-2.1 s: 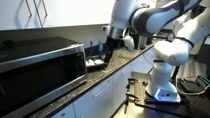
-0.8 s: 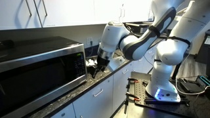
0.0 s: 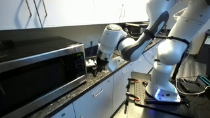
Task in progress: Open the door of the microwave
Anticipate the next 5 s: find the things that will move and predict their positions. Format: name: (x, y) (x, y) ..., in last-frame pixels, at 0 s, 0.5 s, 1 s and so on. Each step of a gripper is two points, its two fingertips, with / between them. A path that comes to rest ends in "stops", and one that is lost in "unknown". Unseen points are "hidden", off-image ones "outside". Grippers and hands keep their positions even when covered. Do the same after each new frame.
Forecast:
gripper: (99, 71)/(94, 76) (94, 75)/(93, 75) (91, 76)/(91, 76) (90, 79)/(90, 79) (90, 80)/(90, 80) (86, 83)/(86, 83) (82, 83)/(82, 83) (82, 81)/(82, 82) (88, 80)/(88, 80) (88, 79)/(88, 79) (84, 79)/(84, 79)

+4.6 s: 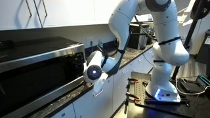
black and steel microwave door: (34, 82) (34, 82) (34, 82) (34, 82) (34, 82) (34, 82) (34, 82) (35, 82) (35, 83) (38, 86) (38, 86)
gripper: (88, 79)/(87, 79) (84, 79)/(84, 79) (84, 79)/(84, 79) (85, 78)/(85, 78) (85, 78)/(85, 78) (85, 78)/(85, 78) (85, 78)/(85, 78) (85, 78)/(85, 78) (84, 78)/(84, 78) (84, 78)/(84, 78) (83, 80)/(83, 80)

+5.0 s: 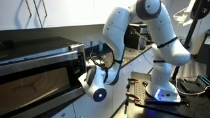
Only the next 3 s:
black and steel microwave door: (38, 86) (40, 88) (41, 90) stops
gripper: (83, 80)/(83, 80) (85, 88)/(85, 89) (87, 97)/(87, 97) (88, 100)/(88, 100) (89, 110)/(89, 111) (92, 114)/(92, 114) (92, 115)/(92, 115)

